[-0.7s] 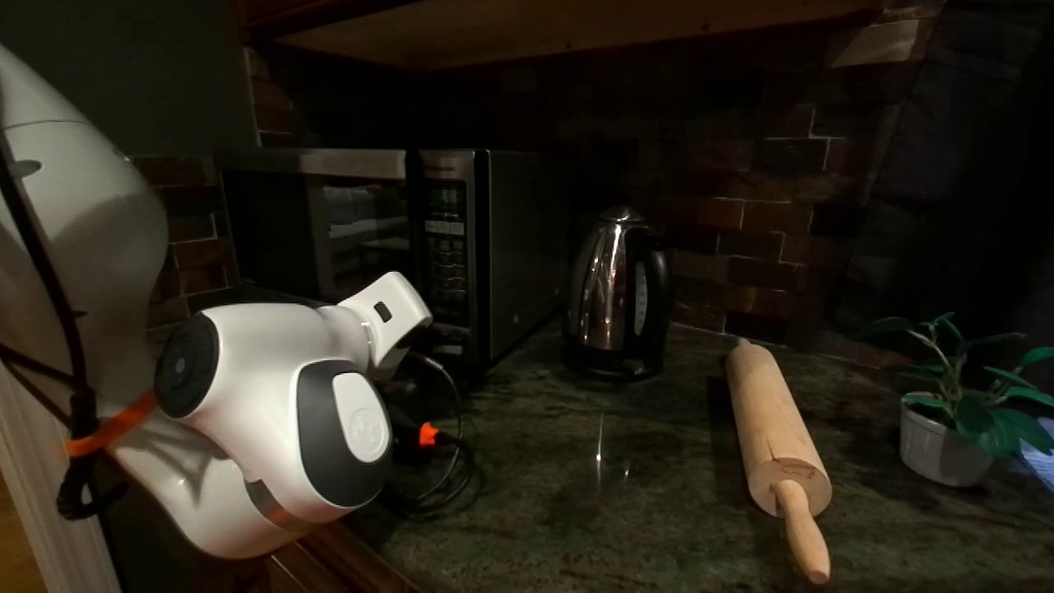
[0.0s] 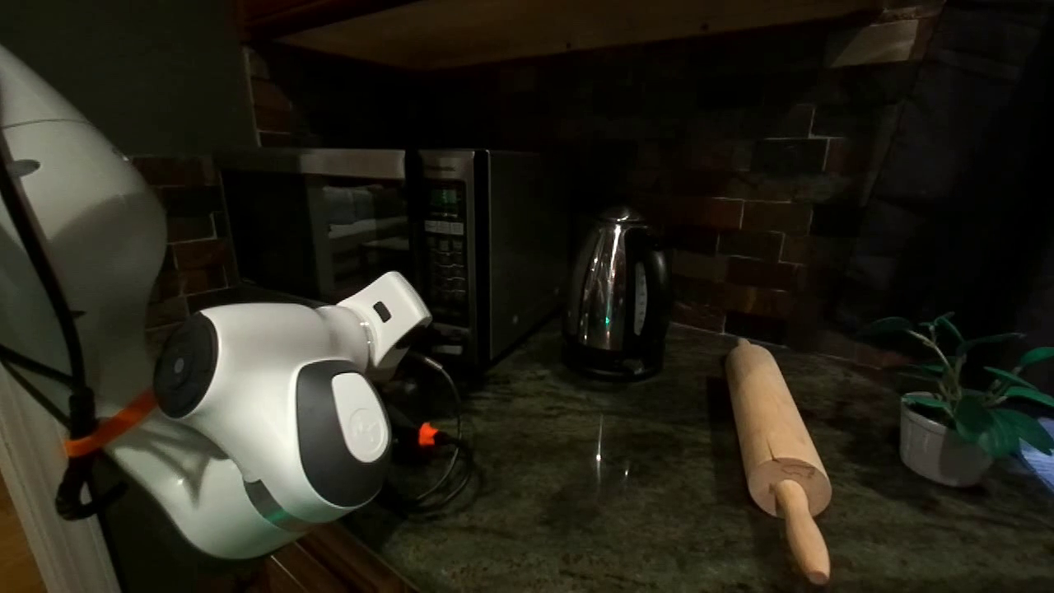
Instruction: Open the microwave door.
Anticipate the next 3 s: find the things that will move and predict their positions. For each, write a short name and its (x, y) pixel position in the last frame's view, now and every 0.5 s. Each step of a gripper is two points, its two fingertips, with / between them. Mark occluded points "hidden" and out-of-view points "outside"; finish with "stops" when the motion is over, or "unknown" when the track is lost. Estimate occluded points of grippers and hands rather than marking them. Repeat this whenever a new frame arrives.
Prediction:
gripper: (450, 344)/(449, 344) (438, 346)/(437, 346) (370, 372)/(369, 372) (363, 360)/(362, 359) (325, 338)/(325, 338) (281, 312)/(264, 304) (236, 277)/(174, 260)

